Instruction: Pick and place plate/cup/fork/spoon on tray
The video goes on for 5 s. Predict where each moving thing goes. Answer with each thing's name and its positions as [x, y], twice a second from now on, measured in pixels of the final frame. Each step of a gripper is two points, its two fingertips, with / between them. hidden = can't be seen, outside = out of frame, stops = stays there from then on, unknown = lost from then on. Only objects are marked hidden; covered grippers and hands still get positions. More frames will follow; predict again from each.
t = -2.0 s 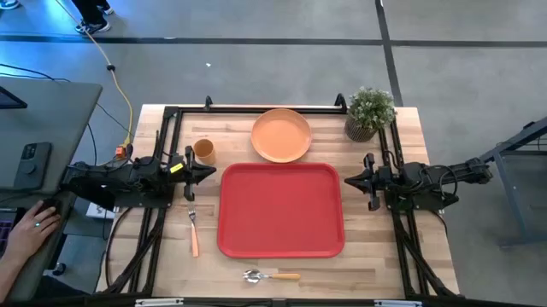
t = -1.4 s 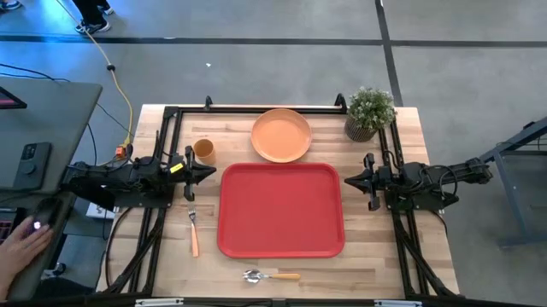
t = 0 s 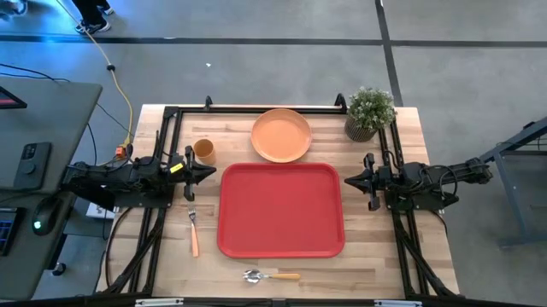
robot's left gripper: [216, 170]/[216, 170] [216, 170]/[216, 170] [214, 166]/[214, 166] [209, 150]/[209, 150] [210, 149]/[210, 149] [211, 143]/[212, 143] [234, 130]/[239, 133] [259, 120]/[264, 123] [256, 125]/[262, 128] [249, 121]/[254, 125] [254, 128]/[255, 129]
robot's right gripper: [345, 181]/[345, 181] [345, 181]/[345, 181] [347, 174]/[347, 174] [360, 142]/[360, 142] [361, 139]/[361, 139] [348, 142]/[350, 141] [345, 140]/[351, 138] [341, 140]/[347, 138] stops

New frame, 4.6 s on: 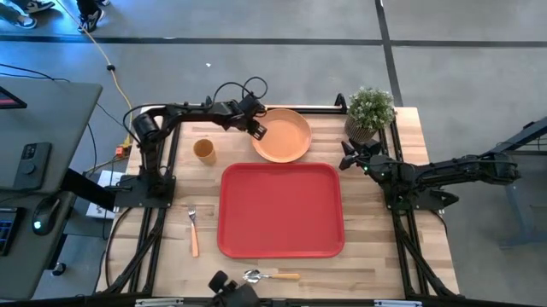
orange plate: [281, 136] [282, 140] [281, 166] [281, 211] [281, 227] [281, 222] [281, 216] [281, 217] [282, 220] [282, 219] [281, 209]
red tray: [280, 211] [280, 220] [279, 225] [280, 226] [281, 226] [280, 222] [280, 222] [280, 221] [280, 221] [280, 216] [279, 208]
robot's left gripper: [250, 123]/[255, 127] [255, 127]/[256, 128] [266, 129]/[266, 129] [272, 189]/[272, 189] [274, 191]/[275, 194] [276, 184]/[277, 190] [271, 177]/[272, 182] [273, 179]/[273, 183] [268, 178]/[269, 179] [268, 173]/[268, 173] [270, 161]/[270, 161]

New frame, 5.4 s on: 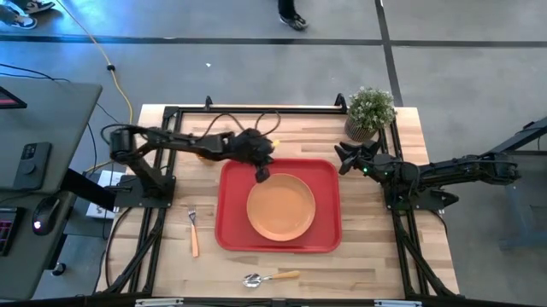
robot's left gripper: [274, 161]/[274, 161] [255, 155]/[255, 155] [241, 150]/[241, 150] [226, 147]/[229, 151] [213, 154]/[216, 158] [213, 163]/[216, 166] [221, 180]/[222, 183] [214, 161]/[215, 163] [206, 150]/[208, 151] [199, 140]/[206, 144] [198, 140]/[207, 144]
robot's right gripper: [335, 146]/[339, 143] [321, 150]/[325, 146] [298, 158]/[302, 154] [278, 162]/[282, 157] [250, 167]/[257, 158] [253, 173]/[259, 163] [261, 194]/[268, 184] [271, 199]/[279, 189] [289, 186]/[298, 177] [300, 175]/[309, 168] [297, 176]/[301, 168]

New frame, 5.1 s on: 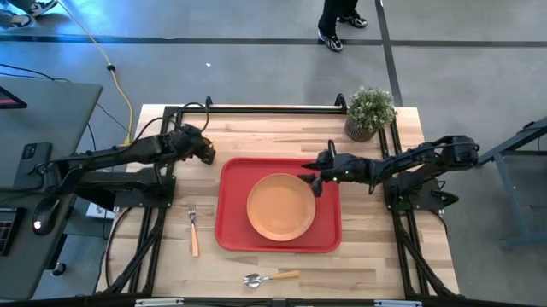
orange cup: [204, 152] [204, 152] [204, 152] [204, 152] [204, 152] [204, 152] [204, 152] [204, 152] [204, 152] [219, 144] [237, 170]
robot's left gripper: [199, 141]/[207, 145] [201, 135]/[209, 138] [200, 129]/[208, 132] [199, 128]/[208, 131] [195, 123]/[204, 126] [198, 126]/[206, 129] [201, 135]/[208, 139] [191, 137]/[198, 142] [196, 142]/[201, 145] [216, 136]/[216, 136] [232, 159]/[232, 159]
robot's right gripper: [297, 176]/[301, 167] [299, 162]/[302, 153] [300, 159]/[304, 150] [300, 160]/[303, 151] [295, 158]/[299, 150] [289, 167]/[293, 159] [288, 166]/[292, 158] [288, 165]/[293, 157] [289, 166]/[293, 158] [291, 167]/[295, 159] [293, 158]/[298, 150]

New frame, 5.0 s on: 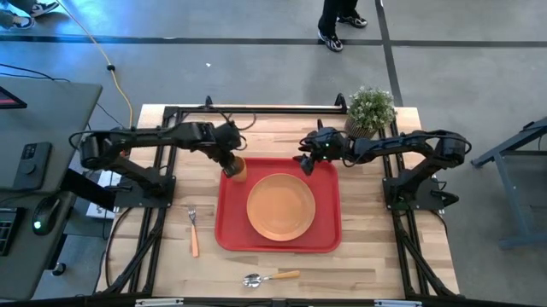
spoon with orange handle: [269, 277] [269, 277] [269, 277] [269, 277] [269, 277] [270, 276] [271, 274] [273, 271] [282, 261] [302, 241] [321, 207]
robot's left gripper: [232, 159]/[232, 159] [232, 158]/[234, 163] [224, 144]/[229, 152] [232, 186]/[234, 194] [233, 208]/[234, 217] [234, 216]/[235, 224] [233, 220]/[234, 229] [234, 216]/[235, 224] [237, 217]/[238, 226] [238, 224]/[238, 233] [238, 221]/[238, 230]
robot's right gripper: [293, 158]/[298, 150] [288, 169]/[293, 161] [286, 189]/[291, 180] [271, 237]/[274, 223] [264, 273]/[264, 258] [268, 284]/[268, 273] [271, 275]/[271, 272] [271, 273]/[271, 271] [270, 270]/[270, 269] [290, 250]/[290, 249] [318, 205]/[318, 204]

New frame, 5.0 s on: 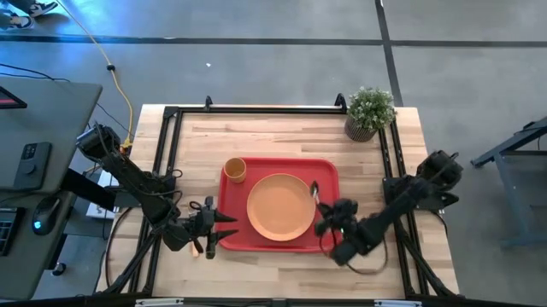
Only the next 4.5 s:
robot's left gripper: [238, 221]/[238, 230] [237, 218]/[238, 227] [232, 223]/[233, 232] [191, 216]/[193, 224] [185, 206]/[190, 211] [190, 213]/[198, 220] [192, 218]/[200, 223] [187, 217]/[192, 220] [186, 221]/[188, 226] [184, 225]/[182, 232]
robot's right gripper: [318, 205]/[318, 204] [328, 201]/[330, 201] [318, 202]/[325, 199] [301, 217]/[308, 212] [300, 222]/[306, 216] stops

